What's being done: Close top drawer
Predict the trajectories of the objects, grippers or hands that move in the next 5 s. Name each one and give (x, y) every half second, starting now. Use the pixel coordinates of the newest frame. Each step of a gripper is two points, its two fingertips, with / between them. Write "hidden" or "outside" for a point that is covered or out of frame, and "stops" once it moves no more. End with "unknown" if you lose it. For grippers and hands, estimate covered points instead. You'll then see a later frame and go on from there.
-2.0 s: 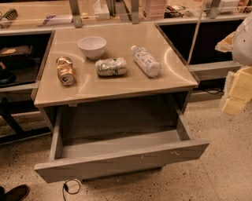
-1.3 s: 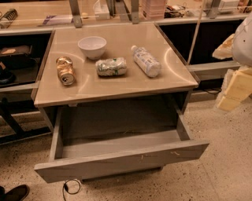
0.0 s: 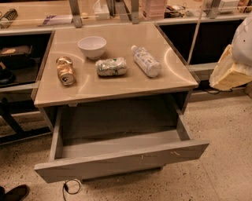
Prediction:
robot gripper with yellow fingers: (211, 85)/(210, 81) (212, 91)/(211, 86) (211, 110)/(210, 104) (206, 136)/(205, 131) (204, 156)/(202, 151) (202, 161)/(201, 157) (195, 174)/(194, 170) (185, 175)/(185, 170) (176, 172)/(176, 168) (170, 166)/(170, 162) (166, 162)/(166, 158)

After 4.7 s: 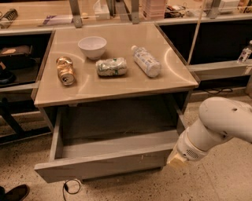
gray wooden drawer: (120, 136) (120, 134) (119, 132) (119, 131) (119, 131) (117, 121) stops
robot gripper with yellow fingers: (167, 164)/(168, 160) (165, 161)/(165, 157) (162, 159)/(162, 155) (162, 161)/(163, 154) (161, 168)/(164, 150) (162, 179)/(170, 137) (161, 175)/(167, 140) (161, 165)/(164, 149) (162, 157)/(163, 154) (156, 148)/(157, 144) (153, 142)/(154, 139)

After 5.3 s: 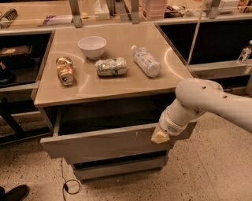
gray wooden drawer: (117, 120) (117, 120) (117, 119) (114, 109) stops
robot gripper with yellow fingers: (152, 140)/(153, 137) (152, 142)/(153, 136) (152, 149)/(154, 133) (154, 158)/(159, 119) (152, 155)/(157, 122) (151, 146)/(154, 130) (150, 136)/(151, 133) (149, 132)/(150, 129) (150, 133)/(151, 130) (150, 133)/(151, 130) (150, 142)/(153, 121)

